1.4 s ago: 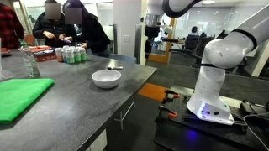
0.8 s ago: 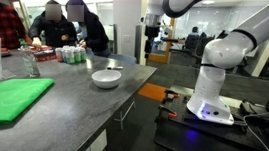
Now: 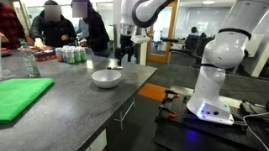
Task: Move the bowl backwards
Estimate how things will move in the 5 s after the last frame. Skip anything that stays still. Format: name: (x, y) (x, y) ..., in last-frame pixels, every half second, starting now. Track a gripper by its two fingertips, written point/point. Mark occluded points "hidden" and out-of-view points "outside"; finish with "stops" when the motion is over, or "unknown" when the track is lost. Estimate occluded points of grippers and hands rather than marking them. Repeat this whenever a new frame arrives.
white bowl: (106, 79) (106, 79) (106, 79) (106, 79) (105, 78) (103, 77) (99, 75) (95, 73) stops
gripper: (128, 62)/(120, 65) (119, 70)/(108, 72) (118, 71)/(107, 72) (120, 74)/(113, 75) (118, 77)/(117, 77) (117, 73)/(116, 73) (110, 73)/(109, 73) (107, 72)/(107, 72) (108, 72)/(104, 72) (110, 62)/(100, 62) (120, 51)/(112, 55)

